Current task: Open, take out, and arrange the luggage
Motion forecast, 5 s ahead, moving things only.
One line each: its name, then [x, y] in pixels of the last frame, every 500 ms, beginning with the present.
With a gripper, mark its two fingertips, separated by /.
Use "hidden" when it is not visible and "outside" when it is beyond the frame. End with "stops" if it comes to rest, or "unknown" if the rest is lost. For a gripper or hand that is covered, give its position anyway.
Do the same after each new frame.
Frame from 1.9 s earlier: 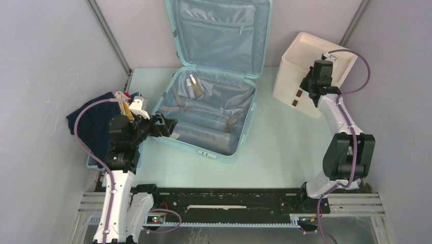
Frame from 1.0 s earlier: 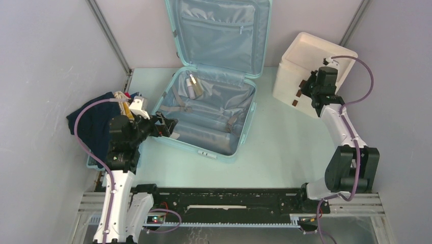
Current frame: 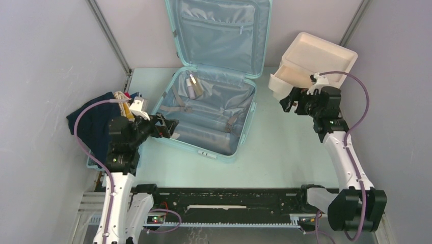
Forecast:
robot's left gripper: [161, 117]/[178, 120] [168, 119]/[182, 122] [186, 119]/[200, 125] [184, 99]/[204, 106] [191, 89]/[208, 92] [188, 79]/[200, 80] [190, 78]/[199, 79] [190, 80]/[197, 80] [193, 83]/[201, 81] [195, 82]/[201, 80] [200, 82]/[205, 81]
robot's right gripper: [282, 101]/[298, 102] [278, 118]/[290, 109] [273, 132]/[278, 118] [271, 135]/[277, 121] [271, 136]/[277, 121] [269, 138]/[275, 123] [265, 141]/[271, 125] stops

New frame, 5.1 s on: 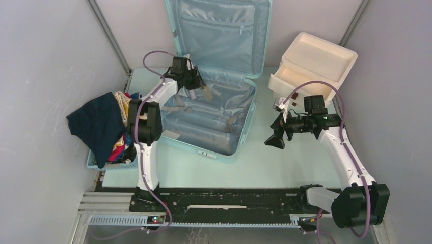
beige bottle with gold collar: [205, 90] [205, 93] [201, 105] [199, 113] [198, 118] [200, 120] [204, 120] [208, 123] [217, 126] [235, 124] [251, 114]
robot's left gripper: [200, 86]/[205, 84] [199, 89]/[204, 88] [195, 103]/[200, 101] [191, 111]/[195, 109] [189, 116]/[193, 115] [191, 117]/[195, 116] [198, 119]/[201, 119] [201, 119]/[204, 119] [196, 117]/[202, 119] [192, 119]/[200, 123] [192, 121]/[200, 124]
robot's right gripper: [265, 142]/[270, 127] [257, 150]/[259, 134] [255, 151]/[257, 135] [254, 145]/[255, 128] [238, 139]/[237, 121] [224, 129]/[225, 113] [211, 131]/[213, 116] [210, 132]/[211, 125] [221, 139]/[220, 132] [238, 137]/[236, 130] [254, 126]/[254, 118]

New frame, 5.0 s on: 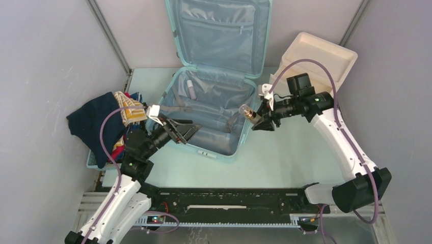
beige bottle with gold collar: [250, 115] [268, 104] [282, 96] [293, 86] [304, 76] hidden hidden hidden hidden hidden hidden
robot's right gripper: [252, 127]/[252, 119] [266, 116]/[268, 109] [279, 110]/[282, 103] [290, 102]/[295, 96] [307, 87]/[313, 82] [308, 91]/[314, 86] [306, 91]/[315, 84] [301, 88]/[312, 78] [287, 109]/[294, 95] [280, 115]/[286, 103] [278, 119]/[283, 108]

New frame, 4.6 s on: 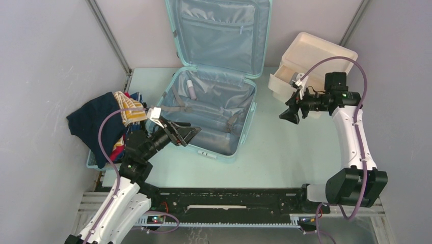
cream drawer cabinet: [314, 74] [314, 74] [314, 74] [314, 73] [317, 70] [320, 67] [321, 66] [322, 64] stops
cream drawer with brown tab: [302, 88] [302, 88] [302, 88] [302, 87] [304, 81] [308, 78] [311, 75] [313, 73] [316, 70] stops
robot's right gripper: [279, 116]/[285, 104] [278, 119]/[284, 109] [282, 114]/[287, 107] [288, 104]/[290, 103] [294, 91]/[295, 90] [296, 84]/[299, 82] [310, 95]/[312, 94] [314, 84]/[317, 82] [315, 68]/[320, 65] [307, 70]/[321, 55] [306, 65]/[319, 50]

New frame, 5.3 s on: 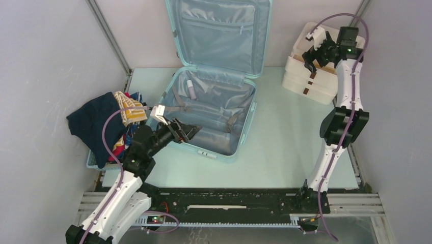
cream drawer cabinet: [323, 63] [323, 63] [323, 63] [322, 63] [318, 70] [312, 78] [307, 85] stops
cream drawer with brown tab: [317, 70] [317, 70] [321, 63] [319, 65] [314, 73] [307, 82] [302, 88] stops
robot's left gripper: [190, 125]/[200, 126] [191, 125]/[201, 126] [191, 125]/[201, 126] [191, 125]/[201, 125] [192, 125]/[202, 125] [192, 123]/[202, 124] [191, 123]/[200, 125] [190, 126]/[199, 127] [191, 120]/[201, 118] [194, 80]/[203, 74] [191, 74]/[201, 67]
robot's right gripper: [306, 65]/[320, 52] [304, 68]/[317, 56] [311, 62]/[315, 57] [310, 64]/[313, 60] [305, 69]/[308, 66] [297, 78]/[299, 76] [288, 91]/[297, 81] [285, 98]/[298, 80] [271, 137]/[271, 111] [277, 132]/[282, 111] [277, 127]/[283, 109]

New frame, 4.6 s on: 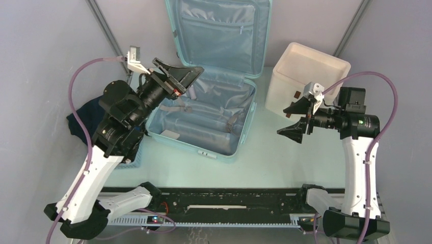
robot's left gripper: [192, 74]/[201, 68] [195, 73]/[205, 67] [182, 85]/[198, 88] [177, 96]/[194, 100] [173, 95]/[192, 100] stops
robot's right gripper: [278, 130]/[283, 111] [277, 127]/[283, 110] [278, 126]/[288, 111] [272, 125]/[282, 115] [268, 123]/[278, 119] [272, 110]/[285, 109] [281, 108]/[293, 110] [286, 106]/[295, 108] [286, 104]/[295, 107] [287, 105]/[295, 107] [290, 107]/[298, 110]

